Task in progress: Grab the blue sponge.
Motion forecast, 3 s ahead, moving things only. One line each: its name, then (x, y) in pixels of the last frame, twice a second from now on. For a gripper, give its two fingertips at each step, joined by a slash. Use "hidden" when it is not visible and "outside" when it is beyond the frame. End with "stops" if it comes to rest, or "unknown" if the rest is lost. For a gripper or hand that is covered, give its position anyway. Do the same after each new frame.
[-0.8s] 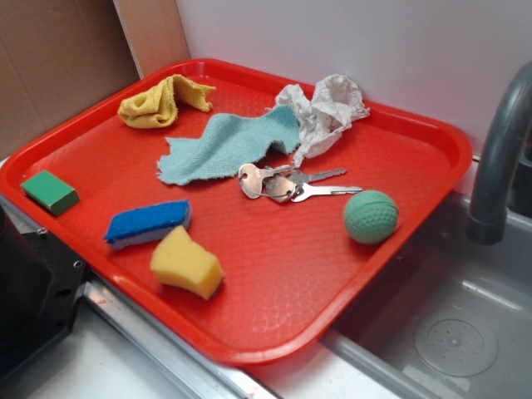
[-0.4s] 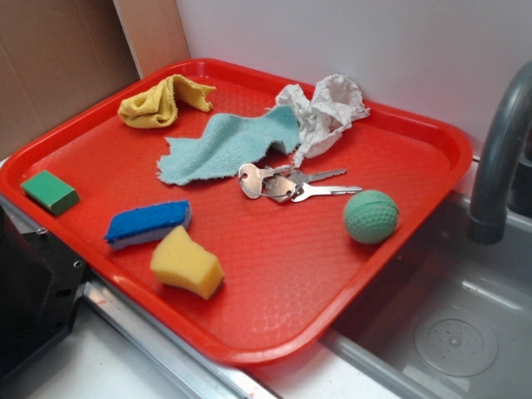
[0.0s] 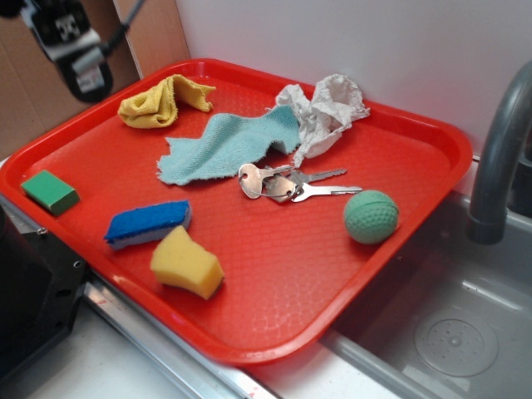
blue sponge: (149, 224) (149, 224) (149, 224) (143, 210) (117, 142) (90, 74) (63, 7)
robot's right gripper: (87, 77)/(112, 102) (105, 95)/(125, 124) (152, 203)/(155, 247) (163, 217)/(164, 256) (166, 239)/(166, 266) (109, 195)/(117, 219) (81, 23)/(104, 32)

